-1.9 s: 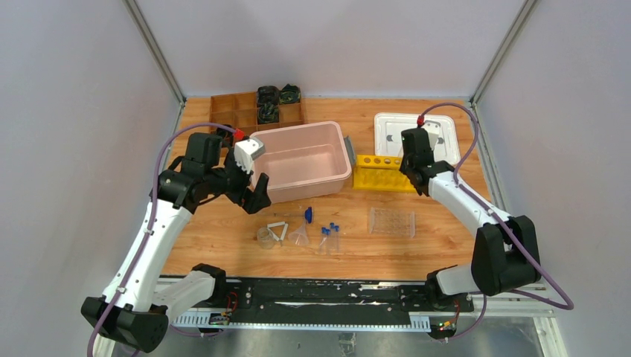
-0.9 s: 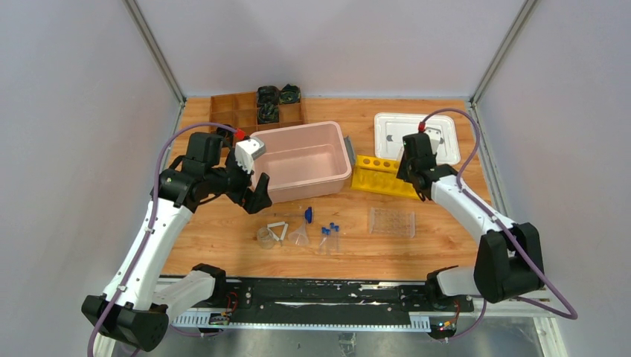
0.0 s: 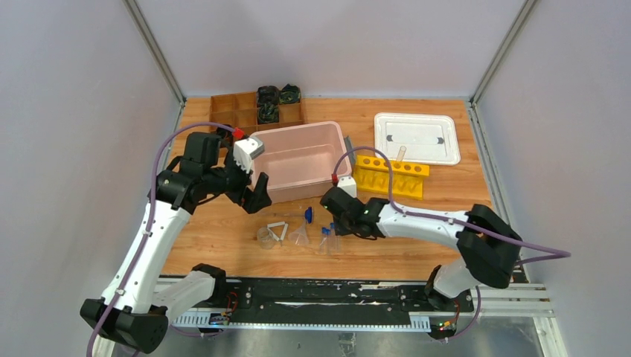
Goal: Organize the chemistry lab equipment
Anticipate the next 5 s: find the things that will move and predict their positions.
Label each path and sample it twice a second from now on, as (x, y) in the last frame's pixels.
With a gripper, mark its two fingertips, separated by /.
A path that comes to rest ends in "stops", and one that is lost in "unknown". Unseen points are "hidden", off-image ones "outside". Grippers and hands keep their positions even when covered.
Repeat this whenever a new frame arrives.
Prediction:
blue-capped tube: (336, 238) (339, 238) (330, 211) (301, 182) (270, 167) (266, 165) (263, 171) (264, 174) (264, 174) hidden hidden
robot's left gripper: (252, 183)/(272, 201) (251, 183)/(271, 201) (250, 179)/(271, 198) (257, 175)/(275, 195) (265, 181)/(275, 192) (273, 183)/(277, 187) (270, 183)/(272, 186) (269, 185)/(271, 188) (268, 183)/(270, 186) (259, 175)/(276, 198) (250, 175)/(271, 195)
robot's right gripper: (338, 226)/(342, 225) (337, 232)/(340, 231) (334, 214)/(336, 214) (294, 164)/(297, 164) (267, 159)/(269, 159) (263, 155)/(265, 154) (256, 145)/(273, 142) (255, 159)/(269, 155) (257, 165)/(266, 162) (293, 162)/(294, 161) (373, 191)/(375, 190)

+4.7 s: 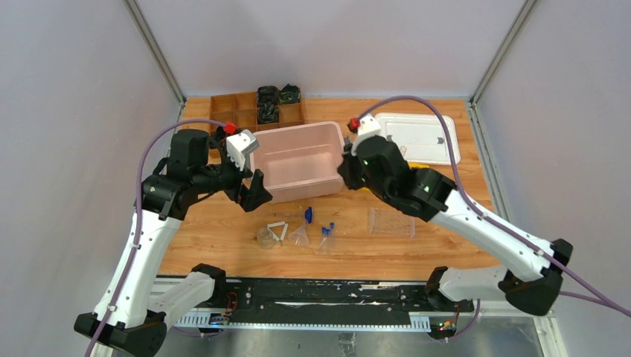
blue-capped tube: (328, 235) (328, 235) (328, 235) (328, 235) (328, 235) (328, 235) (328, 235) (328, 235) (328, 235) (328, 235) (320, 224)
robot's right gripper: (340, 167)/(342, 167) (376, 193)/(377, 193) (376, 200)/(378, 200) (380, 205)/(382, 205) (378, 206)/(380, 206) (370, 199)/(373, 199) (364, 184)/(381, 185) (339, 202)/(347, 201) (330, 225)/(336, 224) (335, 229)/(339, 228) (339, 226)/(339, 226)

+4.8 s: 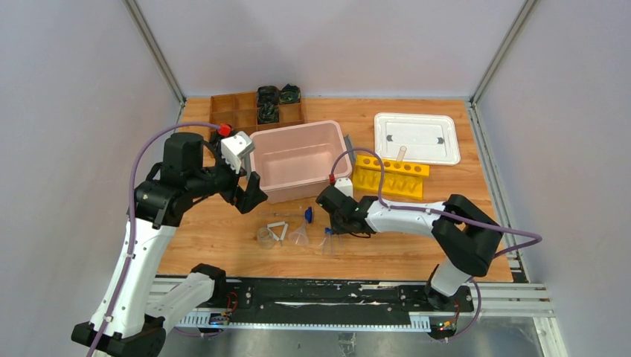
blue-capped tube: (328, 235) (311, 213) (293, 191) (279, 176) (274, 178) hidden hidden hidden hidden hidden hidden
robot's left gripper: (247, 173)/(268, 195) (249, 174)/(269, 196) (261, 177)/(279, 194) (274, 185)/(282, 192) (278, 190)/(279, 191) (270, 197)/(272, 199) (266, 195)/(268, 197) (265, 195)/(267, 197) (265, 194)/(267, 197) (257, 183)/(273, 207) (253, 178)/(272, 201)
robot's right gripper: (335, 227)/(339, 227) (342, 215)/(342, 215) (298, 171)/(298, 171) (276, 169)/(276, 169) (272, 167)/(279, 165) (266, 174)/(275, 171) (265, 186)/(274, 183) (264, 187)/(270, 185) (263, 185)/(267, 184) (285, 176)/(288, 175) (367, 198)/(370, 198)

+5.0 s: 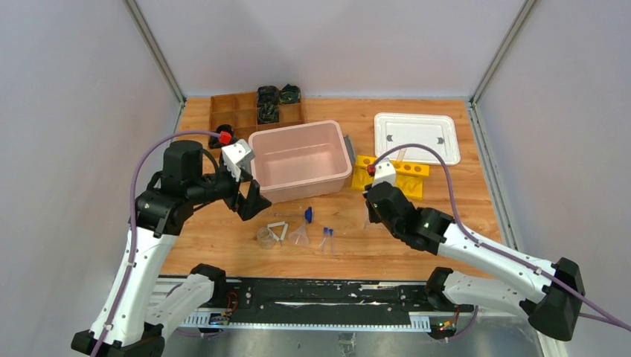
robot's right gripper: (369, 200)/(372, 199) (371, 205)/(374, 205) (369, 207)/(372, 206) (371, 206)/(374, 205) (371, 212)/(373, 211) (370, 210)/(373, 209) (374, 214)/(377, 213) (371, 216)/(373, 216) (366, 221)/(380, 217) (350, 201)/(359, 200) (333, 234)/(339, 232)

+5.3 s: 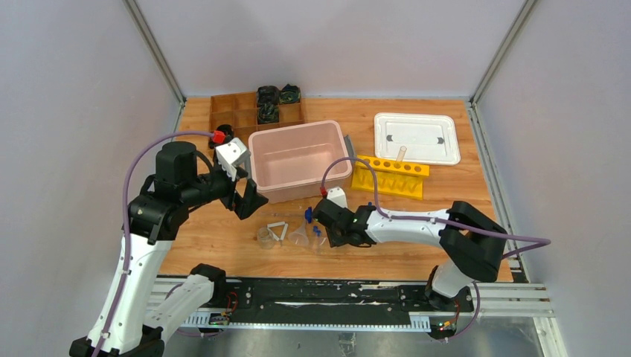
blue-capped tube: (319, 242) (307, 242) (307, 242) (310, 240) hidden (312, 196) (284, 180) (274, 173) hidden hidden hidden
robot's left gripper: (248, 174)/(268, 198) (248, 174)/(268, 198) (248, 174)/(268, 198) (247, 174)/(267, 198) (248, 174)/(268, 199) (255, 176)/(273, 199) (264, 176)/(280, 192) (272, 184)/(277, 189) (270, 193)/(272, 196) (266, 196)/(268, 200) (265, 196)/(267, 200)
robot's right gripper: (333, 239)/(339, 237) (330, 238)/(337, 236) (306, 236)/(314, 234) (309, 238)/(313, 237) (323, 237)/(323, 237) (313, 195)/(313, 195) (278, 174)/(278, 174) (271, 170)/(271, 170) (260, 170)/(272, 167) (263, 188)/(272, 185) (264, 184)/(265, 184)

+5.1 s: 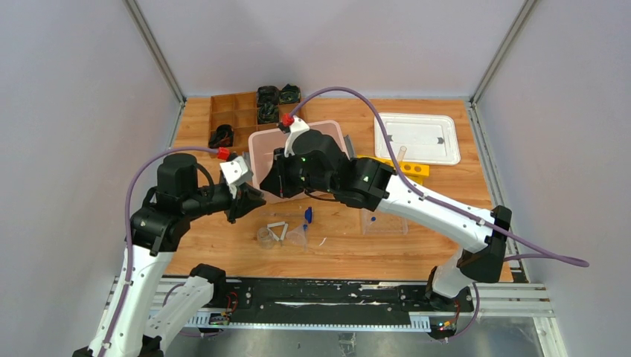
robot's left gripper: (265, 196)/(266, 199) (253, 181)/(271, 207) stops
robot's right gripper: (264, 184)/(265, 184) (337, 169)/(338, 169) (404, 198)/(405, 198) (391, 201)/(393, 201) (385, 202)/(386, 202) (381, 200)/(383, 200) (383, 201)/(385, 201) (383, 205)/(385, 205) (379, 208)/(384, 208) (366, 185)/(382, 185) (317, 221)/(327, 218)

